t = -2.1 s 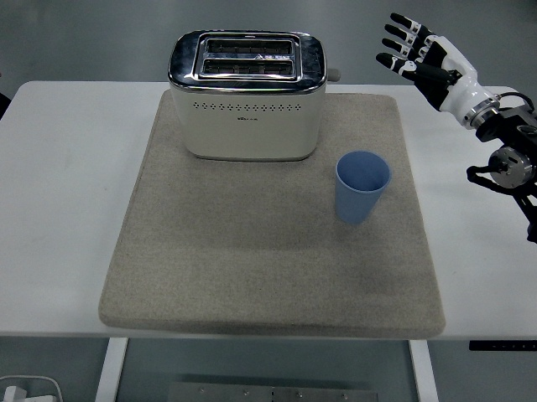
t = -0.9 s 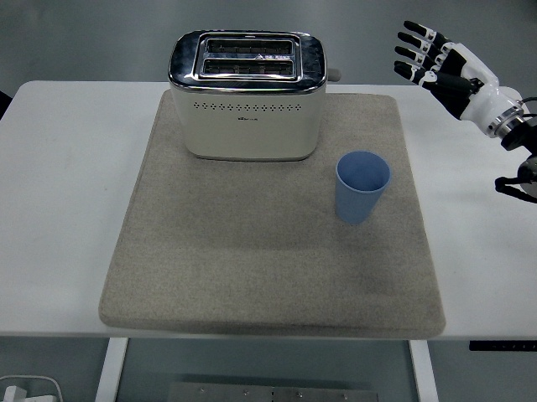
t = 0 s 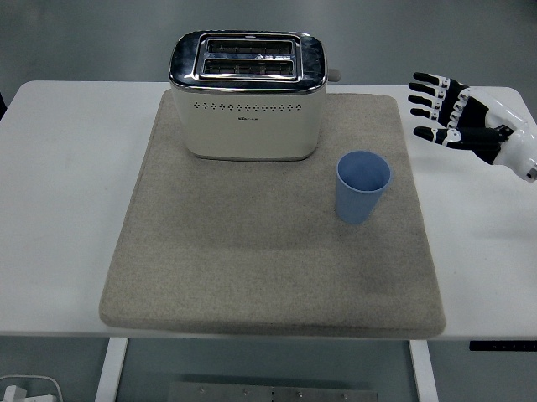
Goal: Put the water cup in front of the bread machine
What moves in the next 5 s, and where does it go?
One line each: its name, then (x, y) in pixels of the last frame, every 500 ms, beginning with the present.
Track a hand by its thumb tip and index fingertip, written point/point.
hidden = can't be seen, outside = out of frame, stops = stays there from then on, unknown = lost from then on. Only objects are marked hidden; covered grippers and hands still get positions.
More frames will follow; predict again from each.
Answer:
blue plastic cup: (362, 186) (362, 186) (362, 186) (362, 186) (359, 186) (356, 186) (355, 185) (350, 189) (340, 175) (315, 173) (281, 170)
black and white robot hand: (415, 131)/(415, 75) (395, 183)/(392, 123) (384, 193)/(381, 131) (374, 200)/(371, 139) (360, 202)/(358, 141) (348, 203)/(346, 143) (342, 199)/(343, 140) (336, 201)/(333, 154) (326, 185)/(325, 152) (300, 181)/(300, 148) (266, 177)/(265, 142)

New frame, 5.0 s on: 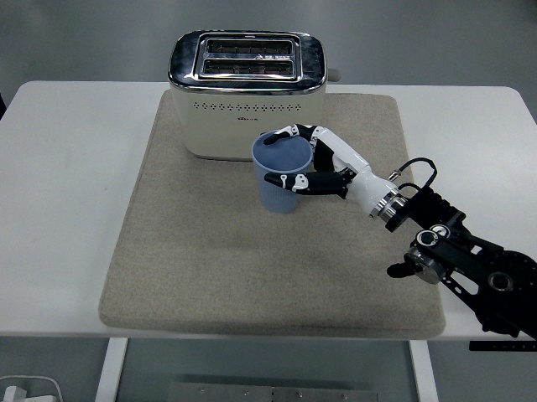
blue plastic cup: (281, 170) (247, 176) (229, 173) (238, 174) (242, 172) (246, 176) (248, 184) stops
black and white robot hand: (266, 177)/(265, 142) (230, 182)/(230, 148) (211, 179)/(210, 145) (219, 180)/(219, 142) (223, 180)/(226, 128) (225, 181)/(231, 120) (228, 177)/(234, 117) (249, 169)/(254, 109) (283, 158)/(289, 100) (312, 153)/(318, 95) (353, 109)/(364, 57)

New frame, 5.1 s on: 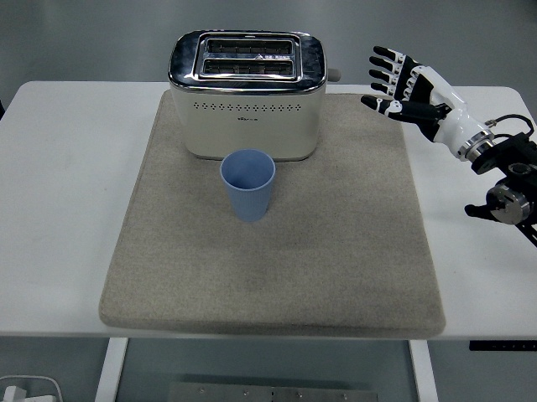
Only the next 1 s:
black and white robot hand: (362, 100)/(374, 49) (378, 64)/(391, 43) (389, 25)/(403, 10)

